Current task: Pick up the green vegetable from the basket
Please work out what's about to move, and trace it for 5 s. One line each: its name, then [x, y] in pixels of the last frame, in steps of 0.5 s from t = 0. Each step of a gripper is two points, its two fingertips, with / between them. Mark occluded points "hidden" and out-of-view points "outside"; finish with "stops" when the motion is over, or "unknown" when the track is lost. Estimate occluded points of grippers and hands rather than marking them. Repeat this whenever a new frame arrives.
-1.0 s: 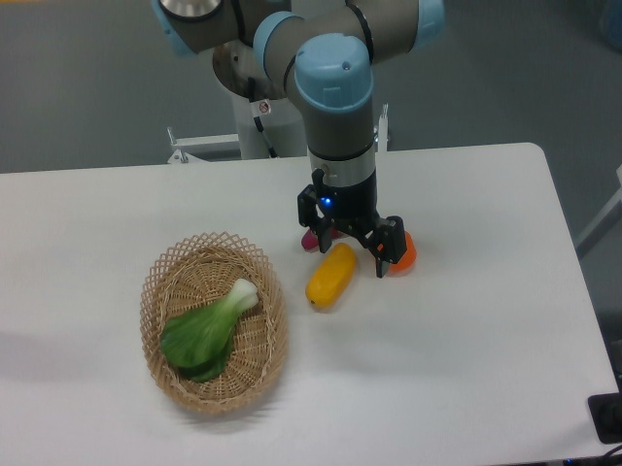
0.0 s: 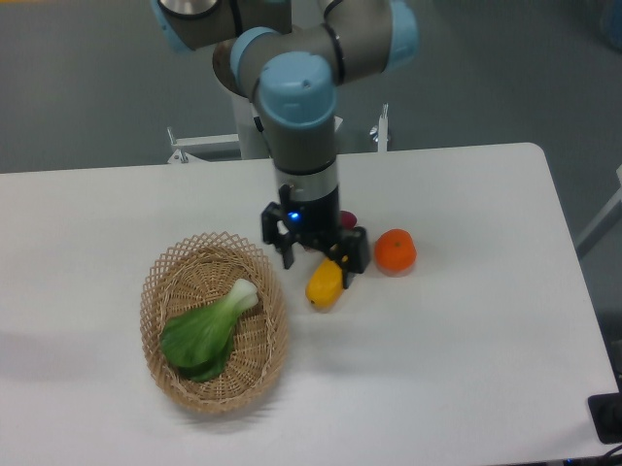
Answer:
green bok choy: [206, 333] [206, 333] [206, 333] [206, 333] [206, 334] [207, 336] [211, 339] [247, 347] [325, 327] [370, 311] [401, 298]
gripper: [349, 283]/[294, 267] [288, 303]/[239, 282] [261, 303]/[218, 276] [254, 306]/[213, 279] [251, 309]/[211, 282] [248, 310]/[227, 296] [245, 306]/[236, 300] [274, 309]/[263, 303] [361, 290]/[349, 284] [444, 258]/[431, 251] [463, 251]/[450, 245]

